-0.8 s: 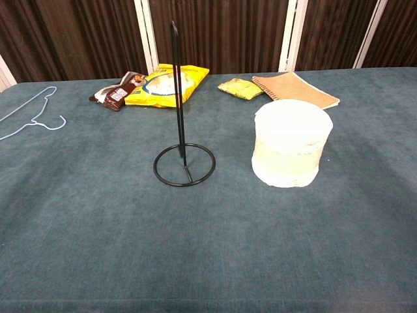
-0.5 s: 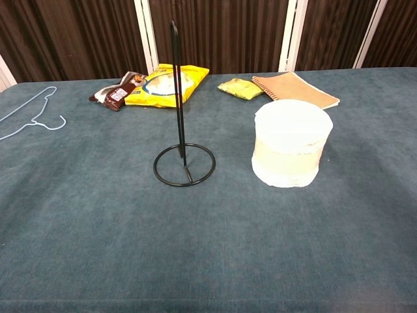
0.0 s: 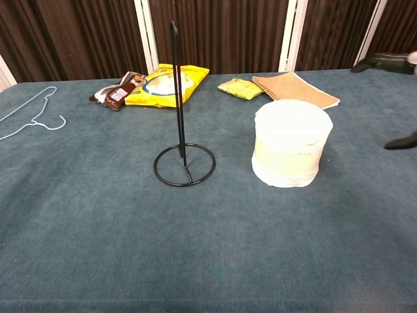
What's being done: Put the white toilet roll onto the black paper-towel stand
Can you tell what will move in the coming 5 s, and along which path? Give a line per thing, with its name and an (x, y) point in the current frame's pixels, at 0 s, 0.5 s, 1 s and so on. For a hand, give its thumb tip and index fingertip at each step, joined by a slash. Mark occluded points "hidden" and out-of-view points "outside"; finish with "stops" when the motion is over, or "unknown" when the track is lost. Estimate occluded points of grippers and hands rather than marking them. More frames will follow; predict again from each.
white toilet roll: (291, 143) (291, 143) (291, 143) (292, 144) (297, 124) (270, 39) (194, 0) (165, 0) (170, 21) (182, 28) (185, 138)
robot hand: (385, 147)/(351, 70) (321, 143)/(293, 80) (305, 153)/(281, 91) (292, 160)/(273, 102) (297, 132)/(281, 79) outside outside outside (154, 1)/(150, 0) (168, 14)/(163, 0) (180, 10)/(168, 0)

